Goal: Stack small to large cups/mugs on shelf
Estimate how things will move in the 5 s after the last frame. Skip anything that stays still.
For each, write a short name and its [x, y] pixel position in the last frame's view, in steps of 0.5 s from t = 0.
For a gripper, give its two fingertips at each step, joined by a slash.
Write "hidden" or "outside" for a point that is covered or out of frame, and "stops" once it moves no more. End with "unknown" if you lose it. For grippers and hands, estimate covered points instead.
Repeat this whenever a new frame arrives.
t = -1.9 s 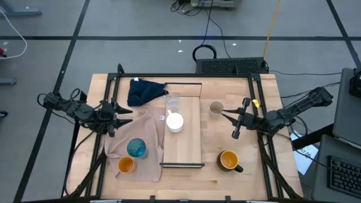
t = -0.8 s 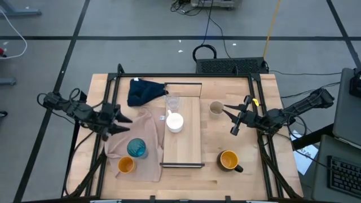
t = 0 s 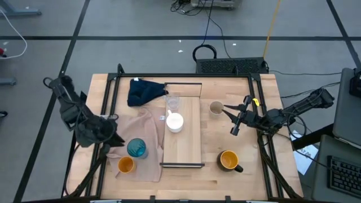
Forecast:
orange plastic cup: [127, 165] [127, 165] [127, 165] [127, 165] [127, 165] [127, 165] [127, 166] [124, 169] [121, 170] [129, 153] [140, 136]
robot's left gripper: [125, 143]/[124, 146] [119, 160]/[119, 161] [124, 162]/[126, 166] [119, 160]/[123, 166] [120, 157]/[124, 163] [121, 157]/[125, 162] [121, 160]/[122, 161] [119, 164]/[119, 164] [116, 166]/[116, 166] [124, 147]/[124, 147] [142, 121]/[142, 121]

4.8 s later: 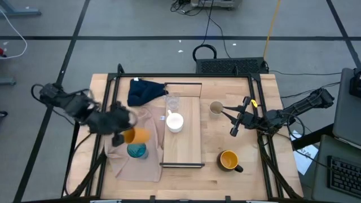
orange plastic cup: [135, 135] [146, 136] [157, 136] [164, 138] [167, 141] [169, 141] [171, 141] stops
robot's left gripper: [133, 127]/[133, 127] [152, 119]/[152, 119] [160, 126]/[160, 126] [166, 129]/[166, 130] [171, 133]/[171, 133] [173, 133]/[173, 133] [173, 134]/[173, 134] [174, 135]/[174, 135] stops

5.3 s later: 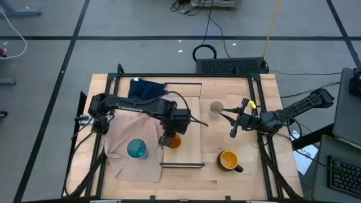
robot's left gripper: [175, 133]/[174, 136] [167, 120]/[166, 123] [120, 104]/[120, 108] [123, 116]/[122, 119] [130, 125]/[129, 128] stops
robot's right gripper: [220, 113]/[221, 109] [220, 112]/[221, 109] [222, 110]/[224, 107] [230, 98]/[232, 95] [222, 100]/[223, 97] [216, 94]/[218, 90] [217, 99]/[218, 95] [216, 105]/[217, 101] stops

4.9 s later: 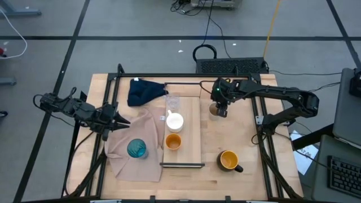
beige cup: [216, 112] [216, 112] [216, 112] [212, 107] [202, 98] [196, 102] [194, 102] stops
robot's right gripper: [216, 106]/[217, 102] [216, 107]/[217, 104] [216, 106]/[216, 105] [212, 99]/[212, 99] [204, 91]/[204, 91] [196, 95]/[196, 95] [194, 93]/[194, 93] [193, 95]/[193, 95] [193, 96]/[193, 95] [192, 96]/[193, 92] [195, 91]/[196, 86]

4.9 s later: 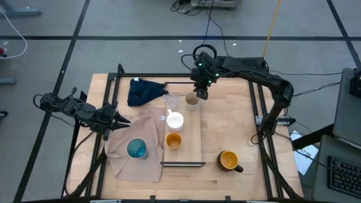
robot's right gripper: [194, 91]/[194, 87] [217, 98]/[217, 92] [237, 116]/[237, 111] [230, 134]/[229, 129] [234, 144]/[232, 140] [233, 154]/[232, 149] [232, 155]/[231, 150] [230, 155]/[229, 150] [228, 155]/[227, 150] [227, 153]/[227, 150] [228, 152]/[228, 152]

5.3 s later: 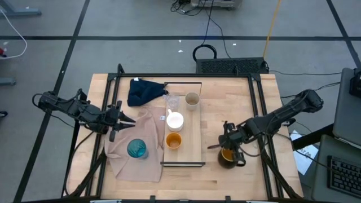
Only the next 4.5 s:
black mug with yellow interior: [229, 157] [220, 138] [209, 121] [201, 120] [198, 122] [196, 121] [195, 120] stops
robot's right gripper: [226, 147]/[226, 147] [219, 127]/[219, 126] [206, 109]/[206, 109] [198, 110]/[198, 110] [194, 112]/[194, 112] [192, 111]/[192, 111] [190, 111]/[190, 110] stops

